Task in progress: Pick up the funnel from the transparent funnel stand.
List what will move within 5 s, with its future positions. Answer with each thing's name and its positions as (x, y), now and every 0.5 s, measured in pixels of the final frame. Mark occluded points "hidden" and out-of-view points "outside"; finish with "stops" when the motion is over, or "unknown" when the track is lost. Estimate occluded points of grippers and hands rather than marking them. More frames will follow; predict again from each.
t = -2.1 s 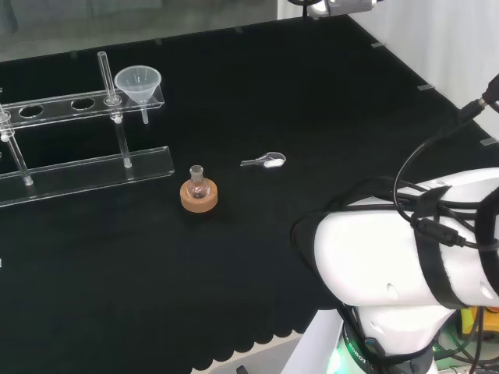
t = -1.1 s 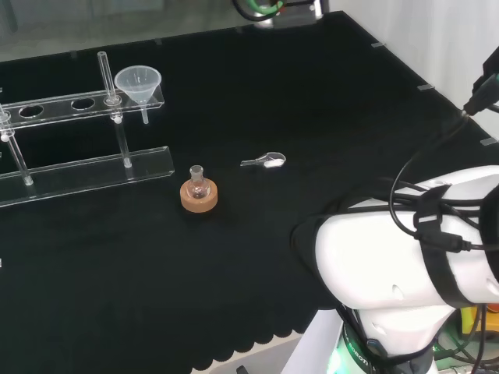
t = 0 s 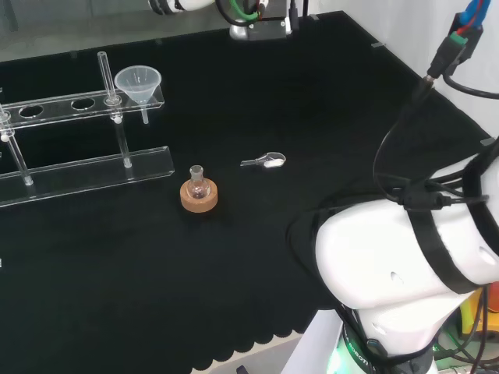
robot's hand: outside outside outside outside outside (140, 6) (126, 11) (125, 25) (114, 49) (103, 58) (101, 62)

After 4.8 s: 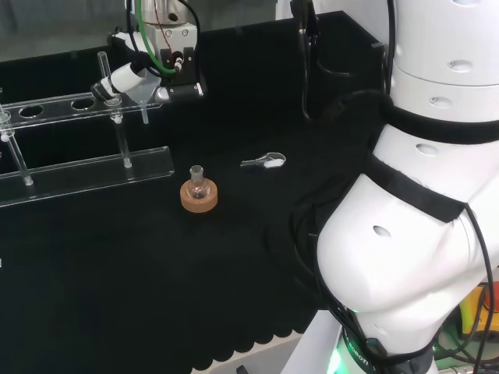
robot's hand: (101, 62) (107, 57) (116, 59) (116, 64) (122, 73) (122, 74) (123, 75) (133, 75) (135, 78) (135, 79) (133, 70)

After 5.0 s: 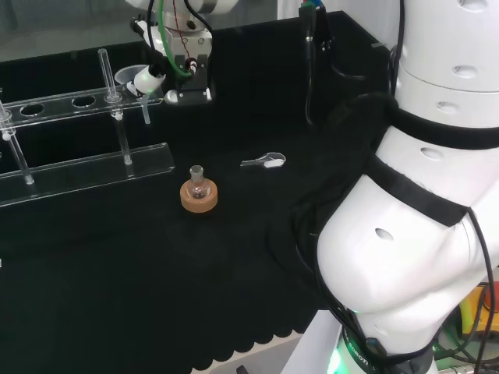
translucent plastic funnel: (140, 86) (139, 86) (139, 86) (139, 86) (139, 88) (139, 91) (138, 91) (138, 85) (139, 79) (139, 73) (137, 58)
robot's hand: (133, 70) (132, 74) (131, 75) (131, 77) (131, 79) (133, 81) (127, 78) (129, 76) (131, 70) (130, 63) (127, 47)

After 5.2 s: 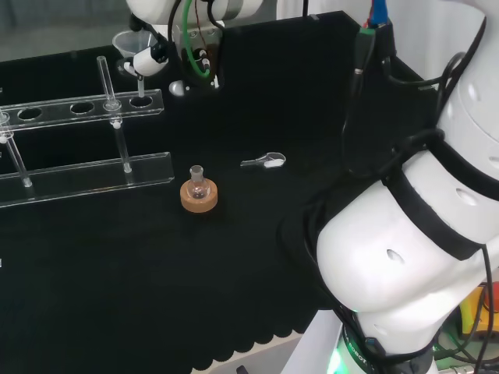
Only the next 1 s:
translucent plastic funnel: (136, 52) (143, 51) (151, 51)
robot's hand: (127, 43) (135, 43) (145, 44)

